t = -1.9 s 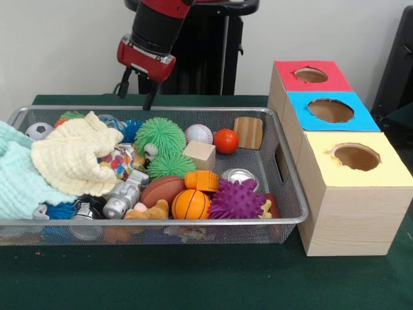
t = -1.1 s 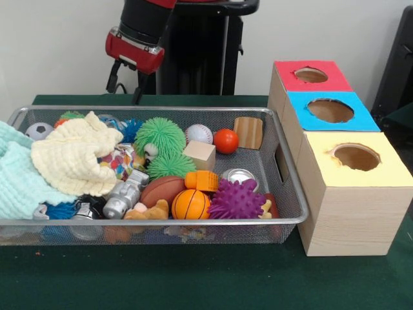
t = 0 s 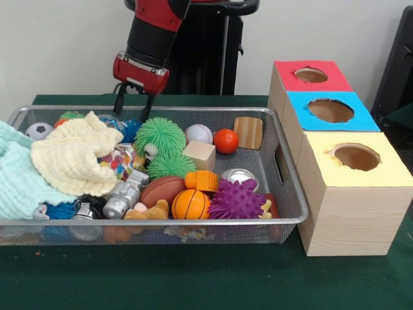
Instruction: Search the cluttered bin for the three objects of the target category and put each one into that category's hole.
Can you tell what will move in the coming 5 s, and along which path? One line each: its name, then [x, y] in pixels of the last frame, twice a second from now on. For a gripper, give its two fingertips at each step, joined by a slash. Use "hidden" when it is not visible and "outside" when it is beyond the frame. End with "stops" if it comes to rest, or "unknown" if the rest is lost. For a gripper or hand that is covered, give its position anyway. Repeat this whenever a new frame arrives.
green spiky puffer toy: [160, 139] [160, 139] [162, 141] [172, 142] [188, 145] [205, 148] [195, 142] [185, 137] stops
blue spiky ball: [134, 133] [133, 136] [134, 140] [144, 143] [159, 146] [174, 148] [155, 141] [148, 138] stops
white baseball: [199, 138] [199, 138] [199, 138] [205, 138] [216, 138] [231, 138] stops
smooth red-orange ball: [226, 141] [226, 141] [226, 141] [231, 142] [242, 146] [254, 152] stops
wooden cube: [199, 156] [200, 156] [203, 157] [213, 159] [227, 161] [239, 163] stops
gripper: [135, 122]/[117, 114] [137, 141]/[119, 134] [142, 149]/[122, 146] [157, 146]/[138, 148] [194, 149]/[175, 153] [220, 147]/[201, 152] [209, 129]/[188, 129] [186, 113]/[165, 112] [169, 105]/[148, 102] [146, 102]/[126, 98] [136, 99]/[118, 94]

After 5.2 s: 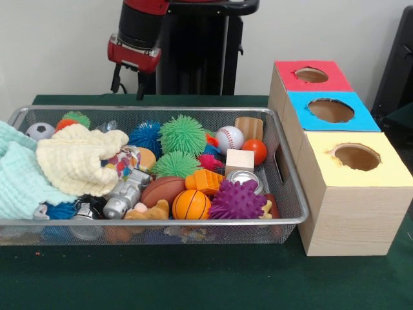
gripper: [132, 98]/[114, 92] [121, 96]/[102, 90] [113, 104]/[94, 98] [114, 114]/[95, 108] [114, 115]/[94, 109] [111, 119]/[92, 113] [112, 133]/[93, 127] [116, 143]/[97, 138] [114, 144]/[105, 142] [109, 143]/[109, 143] [112, 133]/[112, 133]

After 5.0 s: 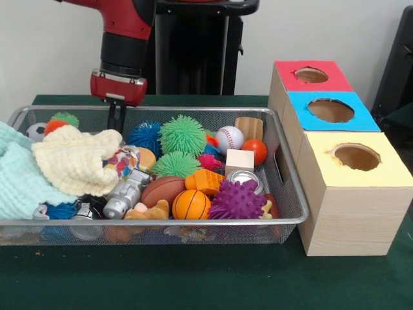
gripper: [112, 133]/[112, 133] [102, 121]/[102, 121] [97, 113]/[97, 113] [114, 122]/[95, 118] [126, 130]/[104, 127] [139, 138]/[118, 136] [142, 140]/[120, 138] [126, 134]/[105, 131] [122, 138]/[101, 135] [119, 148]/[99, 145] [115, 148]/[108, 147]

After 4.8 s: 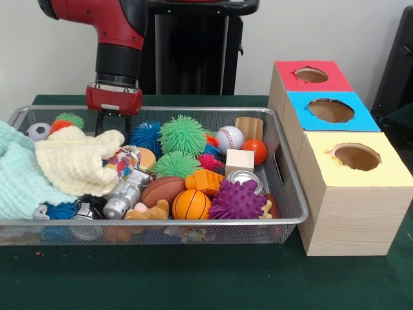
gripper: [119, 149]/[99, 146] [114, 147]/[108, 147] [103, 134]/[102, 134] [81, 105]/[81, 105] [81, 103]/[81, 103] [112, 113]/[111, 113] [141, 121]/[119, 119] [143, 130]/[122, 129] [134, 133]/[114, 131] [126, 131]/[106, 129] [125, 142]/[106, 140]

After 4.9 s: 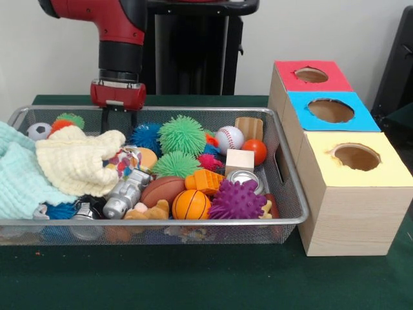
gripper: [125, 142]/[106, 140] [126, 146]/[106, 145] [124, 146]/[109, 146] [117, 146]/[117, 146] [117, 139]/[117, 139] [109, 123]/[109, 123] [97, 117]/[97, 117] [102, 118]/[100, 118] [116, 124]/[94, 122] [119, 130]/[99, 127] [115, 130]/[96, 127]

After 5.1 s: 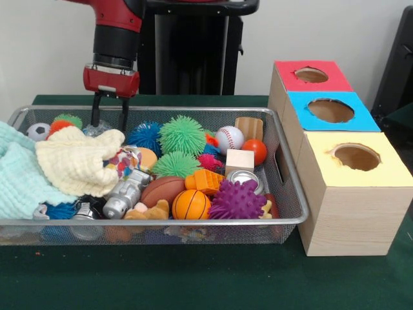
clear plastic bottle: [98, 133] [100, 133] [100, 133] [100, 133] [100, 134] [98, 135] [96, 138] [96, 138] [101, 132] [101, 113] [97, 107]
gripper: [115, 130]/[95, 126] [119, 128]/[99, 125] [116, 126]/[96, 122] [107, 119]/[87, 114] [109, 125]/[89, 121] [107, 138]/[87, 134] [100, 138]/[87, 136] [100, 139]/[87, 136] [110, 128]/[96, 125] [109, 107]/[94, 103] [107, 98]/[92, 95]

